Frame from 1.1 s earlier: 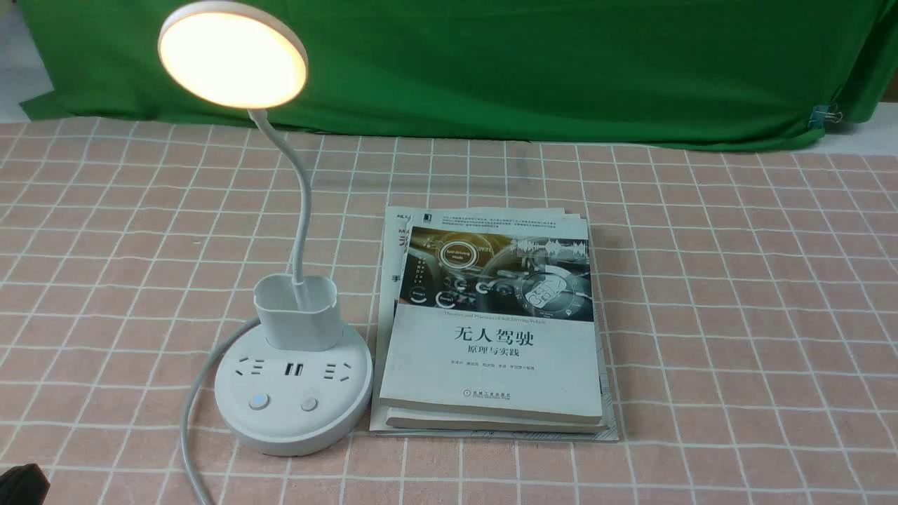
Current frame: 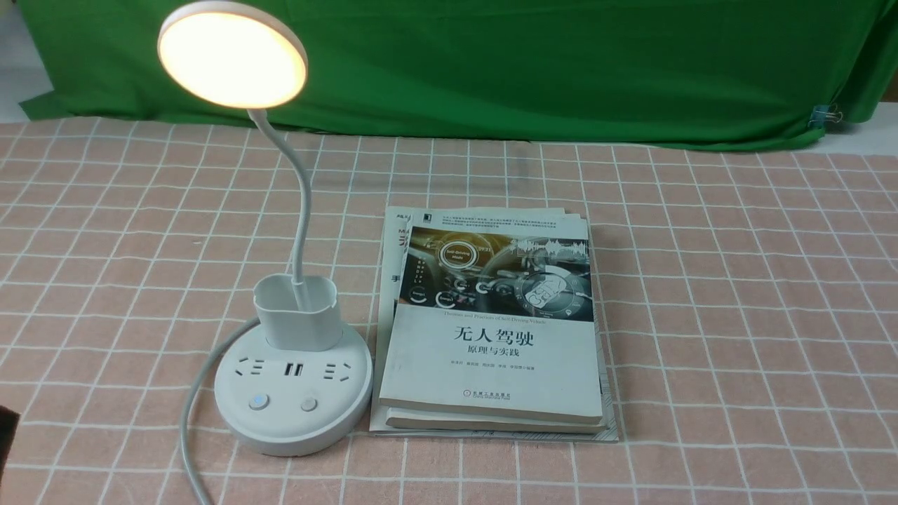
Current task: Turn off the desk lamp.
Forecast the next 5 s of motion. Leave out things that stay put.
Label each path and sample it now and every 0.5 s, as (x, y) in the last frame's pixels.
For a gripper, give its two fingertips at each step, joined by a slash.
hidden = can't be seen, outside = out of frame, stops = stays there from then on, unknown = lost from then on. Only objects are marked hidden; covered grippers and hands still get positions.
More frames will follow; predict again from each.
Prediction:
robot's left gripper: outside (38, 389)/(39, 389) (211, 421)/(212, 421) (325, 368)/(325, 369) (329, 375)/(330, 376) (330, 354)/(330, 354) (327, 376)/(327, 376) (330, 373)/(331, 374) (325, 363)/(325, 363) (240, 350)/(241, 351) (178, 426)/(179, 426)

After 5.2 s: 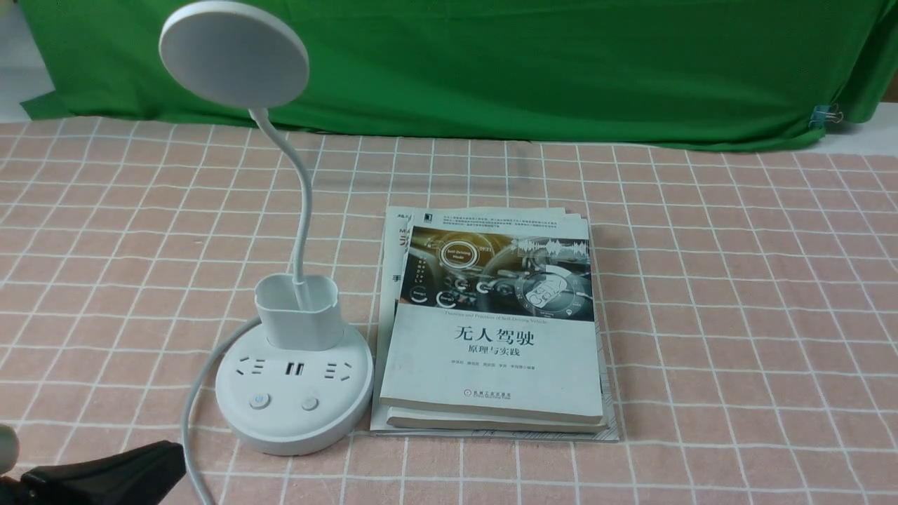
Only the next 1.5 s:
robot's left gripper: (174, 431)/(175, 431) (16, 433)/(17, 433) (35, 458)/(35, 458) (35, 458)/(36, 458)

